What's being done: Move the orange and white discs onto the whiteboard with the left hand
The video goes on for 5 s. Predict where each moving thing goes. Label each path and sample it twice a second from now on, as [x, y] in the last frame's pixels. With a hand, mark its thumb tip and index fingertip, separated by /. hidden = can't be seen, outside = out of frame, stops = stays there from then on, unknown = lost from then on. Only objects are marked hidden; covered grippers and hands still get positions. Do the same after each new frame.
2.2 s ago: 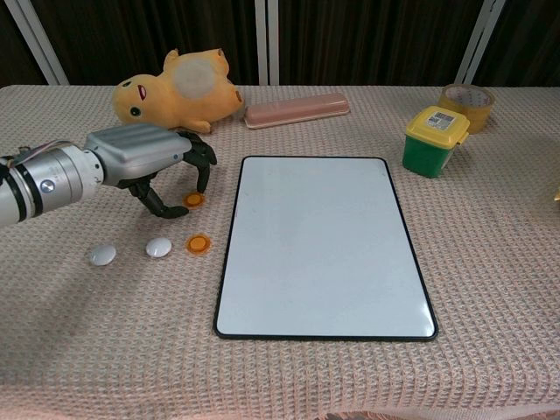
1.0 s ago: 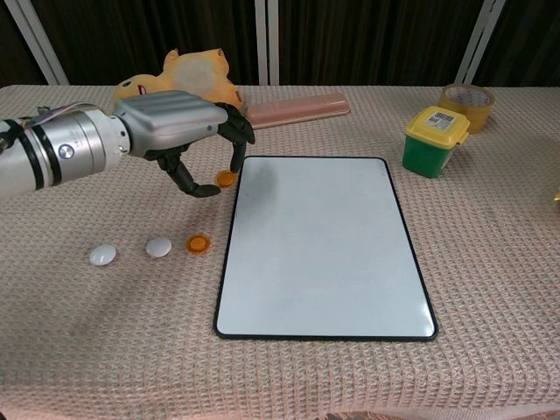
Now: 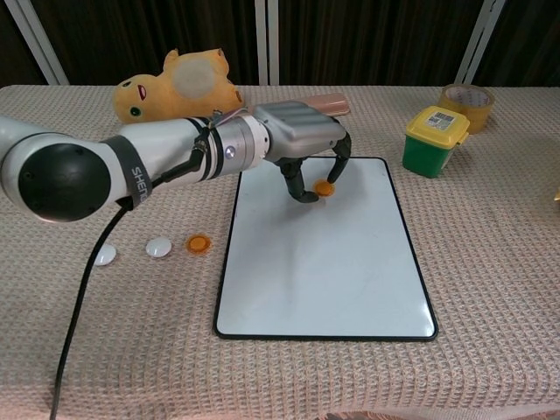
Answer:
orange disc: [199, 244] [199, 244] [199, 244] [199, 244] [199, 244] [200, 243] [222, 230] [274, 204] [296, 192] [299, 193] [303, 193]
left robot hand: [316, 198]/[331, 181] [304, 200]/[338, 163] [212, 220]/[241, 185] [174, 257]/[202, 222] [182, 258]/[209, 230] [189, 253]/[209, 233] [212, 239]/[231, 221] [264, 213]/[282, 196] [288, 200]/[303, 185] [292, 200]/[306, 186] [297, 200]/[308, 186]

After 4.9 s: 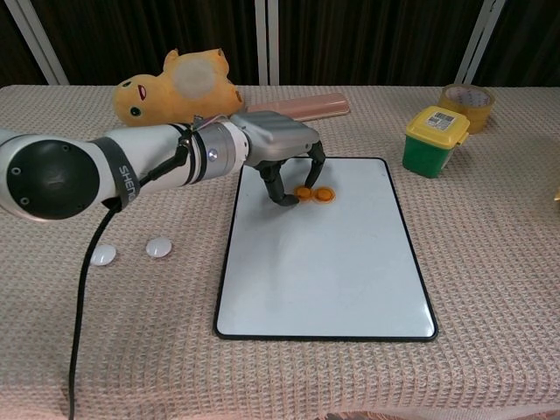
left robot hand: [297, 200]/[308, 186] [295, 200]/[307, 186] [293, 201]/[308, 185] [296, 200]/[316, 178] [251, 192]/[279, 162] [154, 215]/[186, 178] [107, 258]/[139, 220] [92, 270]/[119, 233] [87, 268]/[116, 238] [93, 271]/[120, 247] [97, 271]/[122, 247]

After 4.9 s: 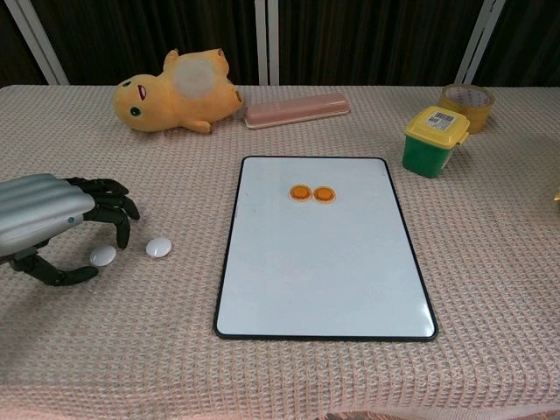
white disc: [102, 255] [102, 255] [113, 247] [182, 225] [288, 217] [318, 214] [321, 213] [320, 216] stops
left robot hand: [96, 271]/[123, 247] [99, 269]/[120, 250] [109, 261]/[129, 241] [177, 238]/[197, 221] [282, 230]/[304, 215] [312, 227]/[331, 213] [315, 224]/[333, 212] [313, 226]/[339, 207] [265, 229]/[304, 198] [177, 241]/[213, 209] [130, 261]/[164, 229]

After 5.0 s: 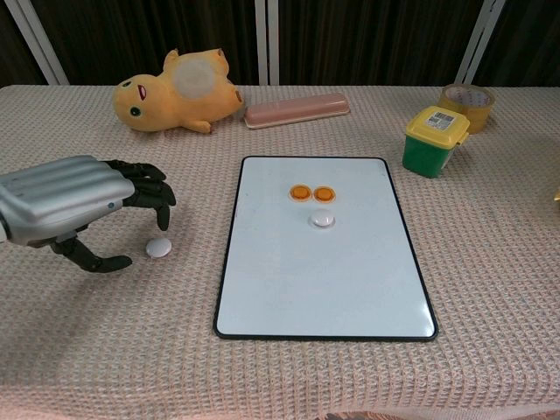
white disc: [158, 248] [158, 248] [158, 248] [158, 248] [157, 249] [162, 243] [205, 221] [279, 211] [291, 211] [297, 214] [300, 216]
left robot hand: [130, 261]/[164, 229] [143, 262]/[172, 234] [145, 258]/[172, 234] [146, 259]/[168, 238] [148, 260]/[168, 240] [154, 253]/[174, 234] [196, 231]/[217, 212] [270, 221]/[290, 204] [283, 219]/[301, 204] [289, 223]/[307, 208] [293, 225]/[310, 210]

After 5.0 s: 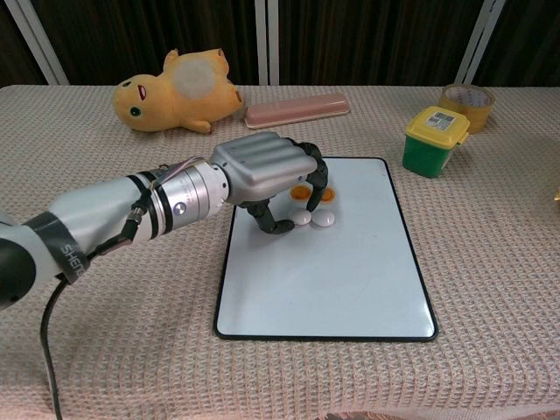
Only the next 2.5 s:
left robot hand: [293, 225]/[310, 210] [294, 225]/[311, 210] [293, 227]/[309, 212] [291, 226]/[320, 204] [255, 177]/[288, 143] outside

